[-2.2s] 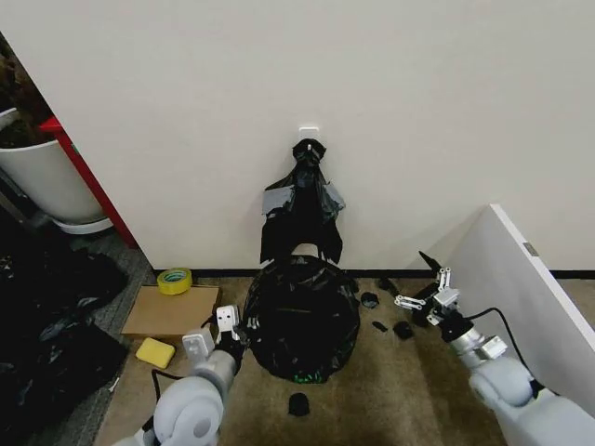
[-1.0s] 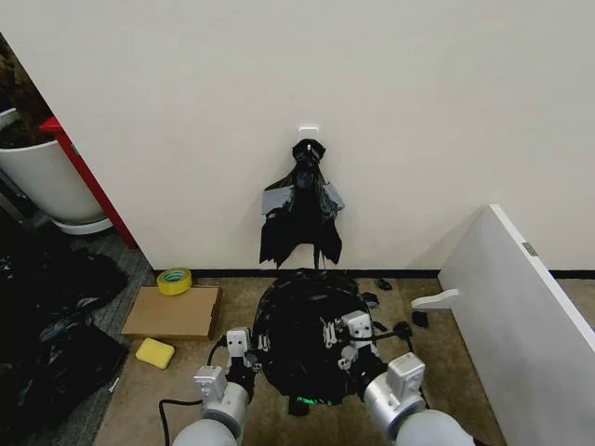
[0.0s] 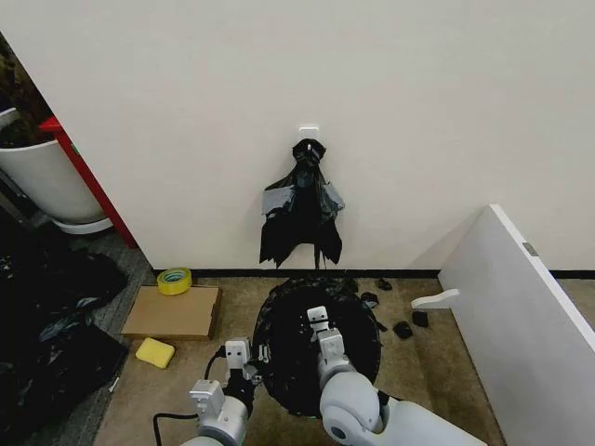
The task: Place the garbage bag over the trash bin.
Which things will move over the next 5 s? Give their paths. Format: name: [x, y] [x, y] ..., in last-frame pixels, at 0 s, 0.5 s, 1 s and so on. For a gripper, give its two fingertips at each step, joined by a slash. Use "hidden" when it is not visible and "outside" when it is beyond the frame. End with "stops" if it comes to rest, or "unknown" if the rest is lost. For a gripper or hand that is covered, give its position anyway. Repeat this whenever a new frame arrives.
black garbage bag: [316, 347] [309, 339] [308, 338] [307, 336] [307, 335] [308, 335] [307, 335] [308, 334] [307, 332] stops
round white trash bin: [316, 344] [309, 337] [308, 336] [307, 334] [307, 334] [308, 334] [307, 333] [308, 333] [307, 330] stops
robot's left gripper: [268, 330]/[269, 330] [261, 323]/[262, 323] [263, 322]/[263, 322] [260, 320]/[261, 320] [261, 321]/[261, 321] [262, 318]/[262, 318] [259, 318]/[260, 318] [260, 315]/[260, 315] [258, 315]/[259, 315] [259, 312]/[259, 312] [262, 310]/[263, 310]
robot's right gripper: [308, 308]/[307, 308] [309, 313]/[309, 313] [327, 294]/[327, 294] [324, 294]/[324, 294] [314, 312]/[313, 312] [319, 323]/[318, 323] [316, 313]/[316, 313] [323, 350]/[322, 350] [323, 324]/[323, 324] [298, 350]/[298, 350] [288, 339]/[288, 339]

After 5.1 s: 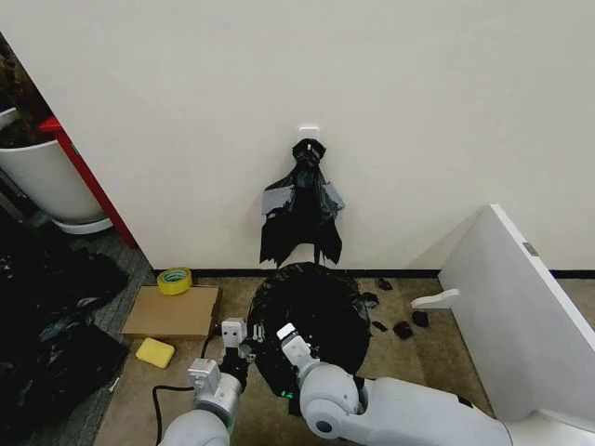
black garbage bag: [309, 328] [305, 327] [308, 327] [307, 327] [308, 329] [306, 325] [296, 309] [272, 299] [260, 288] [258, 289] [263, 301]
round white trash bin: [309, 327] [305, 326] [308, 326] [307, 326] [308, 328] [306, 324] [297, 310] [276, 302] [267, 292] [265, 293] [268, 303]
robot's left gripper: [262, 310]/[263, 310] [259, 309]/[260, 309] [261, 310]/[261, 310] [260, 310]/[261, 310] [261, 312]/[261, 312] [259, 312]/[260, 312] [250, 300]/[251, 300] [237, 308]/[237, 308] [219, 304]/[219, 304] [220, 302]/[221, 302] [228, 302]/[228, 301]
robot's right gripper: [289, 338]/[289, 338] [299, 328]/[299, 328] [319, 315]/[319, 315] [312, 320]/[312, 320] [300, 310]/[300, 310] [306, 296]/[306, 296] [299, 294]/[296, 296] [352, 252]/[326, 265] [350, 288]/[314, 308] [339, 296]/[306, 317] [342, 285]/[311, 303]

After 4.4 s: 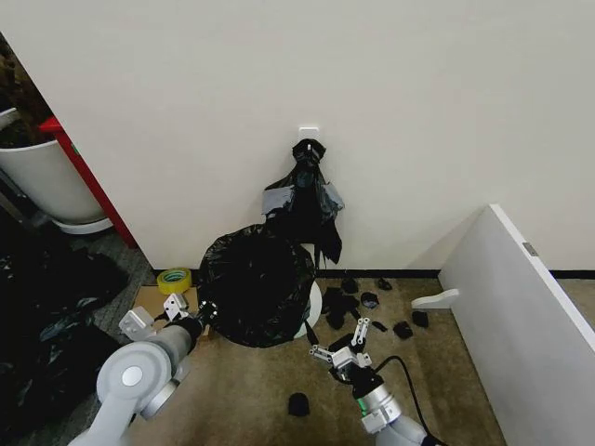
black garbage bag: [258, 286] [262, 299] [266, 311] [273, 341] [280, 373] [278, 365] [275, 359] [277, 357] [281, 353] [288, 342] [305, 350]
round white trash bin: [265, 291] [267, 301] [270, 311] [276, 337] [284, 362] [283, 352] [280, 347] [282, 345] [285, 343] [291, 338] [305, 348]
robot's left gripper: [218, 302]/[219, 302] [226, 301]/[227, 301] [223, 307]/[224, 306] [221, 321]/[221, 321] [244, 327]/[245, 328] [244, 319]/[244, 320] [234, 310]/[234, 310] [239, 312]/[239, 312] [239, 313]/[240, 313] [241, 324]/[241, 324] [266, 342]/[266, 342]
robot's right gripper: [341, 300]/[308, 321] [338, 288]/[306, 307] [364, 283]/[329, 302] [387, 250]/[351, 265] [347, 267]/[326, 301] [336, 278]/[316, 312] [347, 264]/[325, 295] [339, 269]/[317, 299] [352, 250]/[324, 275] [351, 241]/[318, 271] [341, 240]/[307, 270]

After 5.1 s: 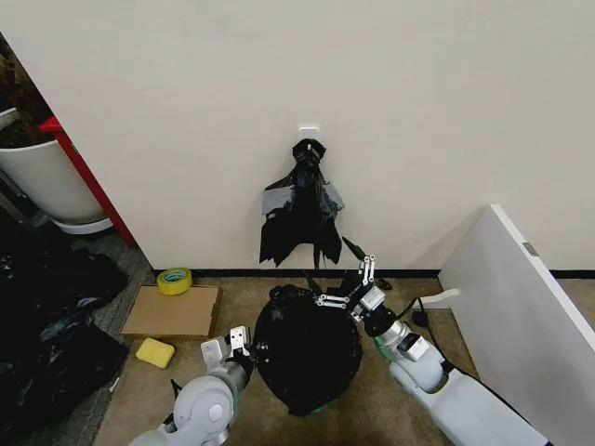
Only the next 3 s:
black garbage bag: [309, 352] [309, 347] [309, 341] stops
round white trash bin: [309, 350] [309, 346] [309, 341] stops
robot's left gripper: [266, 340]/[268, 339] [248, 339]/[267, 334] [213, 305]/[250, 299] [132, 252]/[179, 244] [158, 247]/[200, 243] [150, 248]/[192, 243] [156, 251]/[198, 246]
robot's right gripper: [342, 240]/[308, 270] [351, 237]/[317, 263] [379, 228]/[342, 240] [419, 244]/[380, 250] [444, 241]/[406, 248] [440, 242]/[402, 253] [440, 242]/[401, 252]

